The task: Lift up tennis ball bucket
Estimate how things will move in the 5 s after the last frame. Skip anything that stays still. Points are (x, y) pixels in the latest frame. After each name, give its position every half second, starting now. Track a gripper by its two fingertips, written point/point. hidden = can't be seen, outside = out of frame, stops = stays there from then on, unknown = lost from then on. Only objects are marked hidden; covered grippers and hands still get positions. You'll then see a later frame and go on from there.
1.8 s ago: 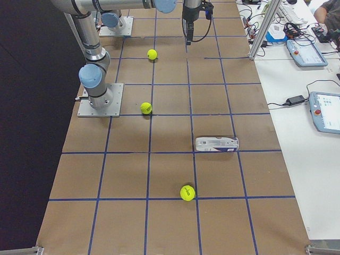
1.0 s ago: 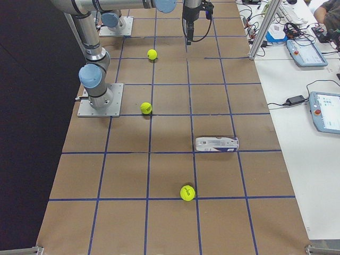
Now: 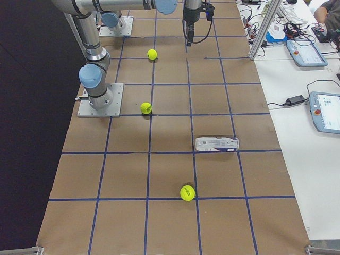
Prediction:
clear tennis ball can: (217, 145) (217, 145) (217, 145) (217, 145) (217, 145) (217, 145) (217, 145) (217, 144) (218, 143) (218, 123) (215, 91)
robot's right gripper: (188, 35)/(189, 46) (192, 40)/(192, 51) (211, 67)/(211, 79) (227, 99)/(228, 112) (233, 124)/(236, 138) (231, 133)/(234, 147) (230, 135)/(233, 149) (230, 137)/(233, 150) (233, 138)/(235, 147) (231, 117)/(235, 124) (226, 81)/(232, 87)

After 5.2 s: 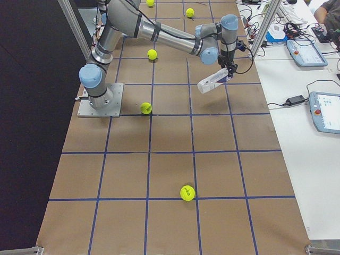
clear tennis ball can: (214, 81) (209, 68) (203, 55) (198, 43) (196, 44) (194, 45) stops
robot's left gripper: outside outside outside outside outside outside outside outside (182, 9)/(182, 11) (186, 25)/(188, 23) (189, 32)/(190, 28)
robot's right gripper: (224, 72)/(229, 76) (212, 49)/(218, 52) (203, 41)/(210, 43) (193, 33)/(201, 32) (189, 31)/(198, 30) (191, 27)/(203, 26) (202, 30)/(216, 33) (194, 23)/(208, 30) (189, 20)/(199, 31) (190, 29)/(196, 40) (186, 31)/(189, 43)

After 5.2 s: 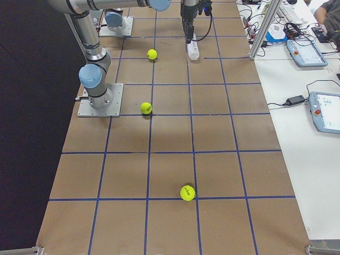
clear tennis ball can: (193, 46) (194, 43) (194, 41) (195, 38) (202, 26) (209, 15) (208, 20) (208, 25) (207, 30) stops
robot's left gripper: (190, 33)/(191, 30) (191, 36)/(192, 32) (192, 35)/(192, 33) (195, 24)/(196, 23) (205, 9)/(206, 9) (208, 3)/(208, 4) (209, 7)/(209, 7) (209, 18)/(209, 19) (207, 24)/(207, 24) (207, 23)/(206, 26) (208, 10)/(204, 19)
robot's right gripper: (186, 31)/(188, 43) (183, 31)/(184, 43) (180, 31)/(181, 43) (179, 30)/(180, 42) (179, 31)/(180, 42) (178, 33)/(179, 44) stops

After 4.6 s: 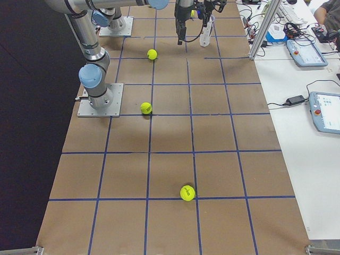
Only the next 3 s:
robot's left gripper: (207, 22)/(205, 26) (207, 7)/(204, 16) outside outside outside stops

